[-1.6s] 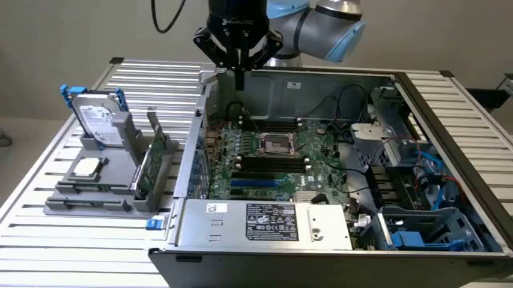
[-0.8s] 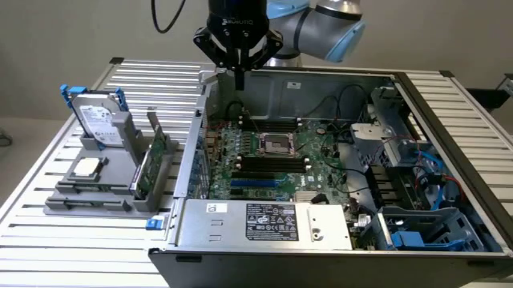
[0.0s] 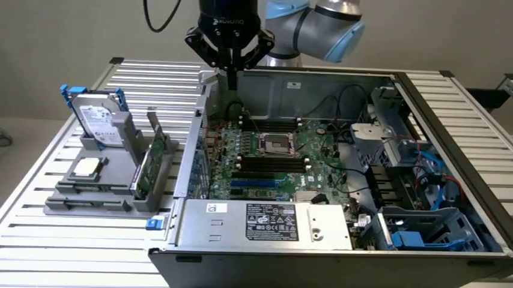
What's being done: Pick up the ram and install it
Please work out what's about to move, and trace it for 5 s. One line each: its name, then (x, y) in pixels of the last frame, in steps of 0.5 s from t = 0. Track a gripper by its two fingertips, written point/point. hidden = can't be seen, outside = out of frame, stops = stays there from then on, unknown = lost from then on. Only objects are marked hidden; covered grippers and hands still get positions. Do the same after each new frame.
gripper: (235, 86)/(234, 86) (221, 86)/(221, 86) (208, 86)/(207, 86) (194, 85)/(194, 85) (180, 86)/(180, 86) (165, 86)/(165, 86) (152, 88)/(151, 88) (139, 90)/(138, 90) (125, 92)/(124, 92) (111, 96)/(110, 96) (98, 102)/(98, 102)

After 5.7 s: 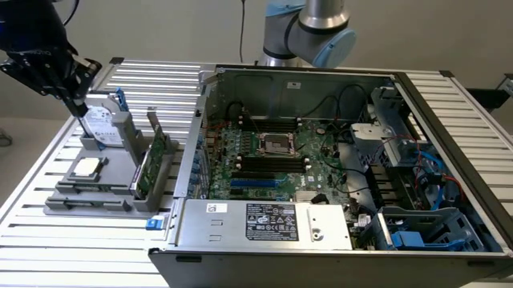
gripper: (83, 112)/(82, 112) (72, 119)/(72, 119) (66, 125)/(66, 125) (66, 127)/(65, 127) stops

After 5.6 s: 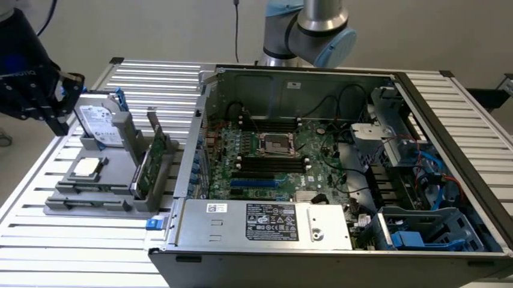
gripper: (63, 131)/(63, 131) (63, 132)/(63, 132) (63, 132)/(63, 132) (63, 133)/(63, 134) (63, 135)/(62, 135) (63, 136)/(62, 136) (62, 137)/(62, 137) (62, 138)/(62, 138) stops

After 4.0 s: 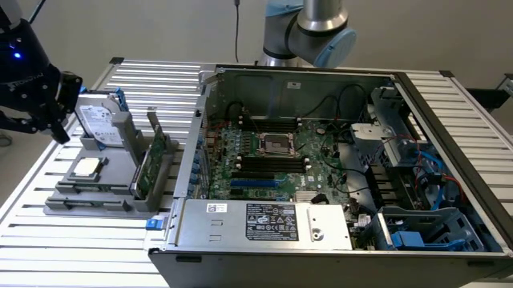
gripper: (62, 139)/(62, 139) (63, 140)/(62, 141) (63, 142)/(63, 142) (63, 143)/(63, 143) (64, 144)/(64, 144) (65, 145)/(64, 145) (66, 147)/(66, 147) (66, 147)/(66, 148) (68, 146)/(64, 153) (72, 147)/(64, 159) (74, 150)/(66, 163)

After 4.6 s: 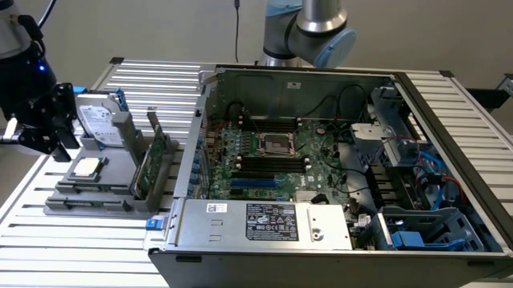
gripper: (72, 147)/(64, 160) (74, 151)/(66, 163) (75, 155)/(67, 167) (76, 159)/(68, 171) (74, 169)/(66, 182) (72, 179)/(65, 192) (75, 184)/(68, 197) (81, 186)/(74, 200) (85, 189)/(78, 202) (88, 191)/(81, 204) (89, 193)/(83, 206)

